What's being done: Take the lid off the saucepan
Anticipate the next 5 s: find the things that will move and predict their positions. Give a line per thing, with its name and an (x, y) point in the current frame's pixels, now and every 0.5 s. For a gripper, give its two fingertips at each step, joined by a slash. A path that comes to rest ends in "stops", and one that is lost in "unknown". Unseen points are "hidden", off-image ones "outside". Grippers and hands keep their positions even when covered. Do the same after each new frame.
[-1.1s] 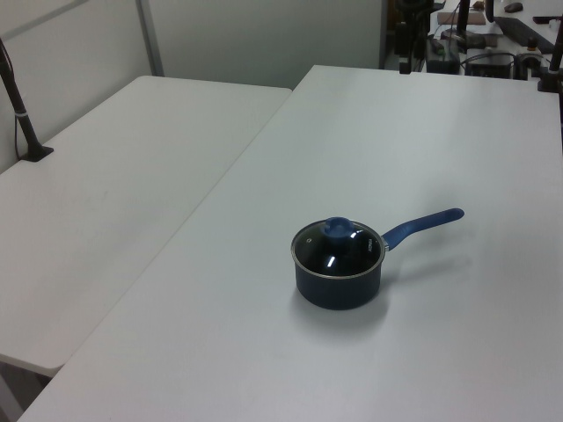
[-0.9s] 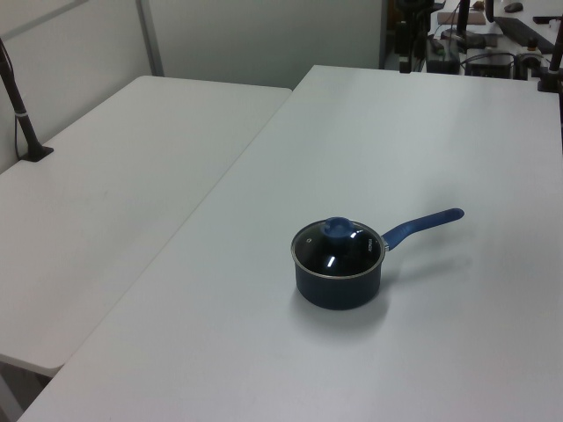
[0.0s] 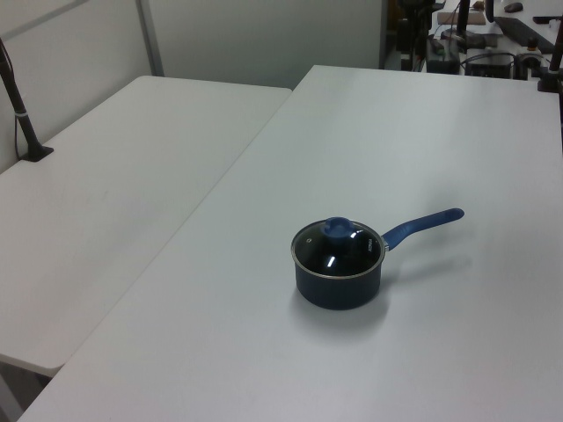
glass lid with blue knob: (338, 247) (338, 247) (338, 247) (338, 247) (338, 247) (338, 247) (338, 247) (338, 246) (337, 246) (332, 224) (348, 170)
gripper: (420, 56)/(407, 71) (420, 55)/(409, 70) (421, 55)/(412, 70) (398, 82)/(395, 97) (363, 139)/(354, 158) (351, 194)/(337, 219) (347, 217)/(333, 243) (346, 222)/(333, 245) (345, 227)/(334, 246) (337, 206)/(325, 223) (355, 151)/(345, 166)

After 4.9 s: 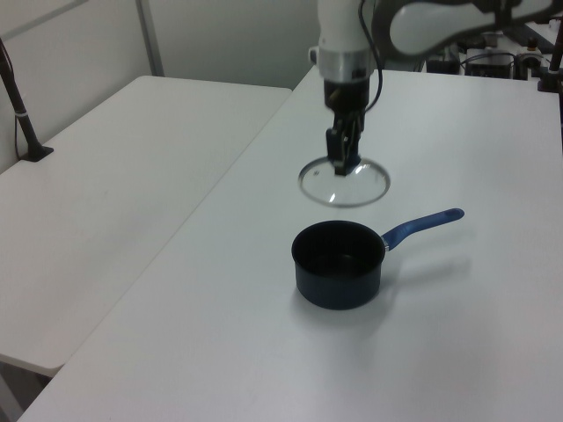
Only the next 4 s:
glass lid with blue knob: (344, 179) (369, 128) (376, 123) (373, 146) (372, 162) stops
gripper: (350, 162)/(340, 178) (376, 112)/(367, 123) (384, 106)/(375, 117) (380, 131)/(371, 143) (378, 149)/(369, 161) (378, 149)/(369, 161) (381, 151)/(372, 164) (383, 147)/(371, 165) (397, 89)/(384, 105)

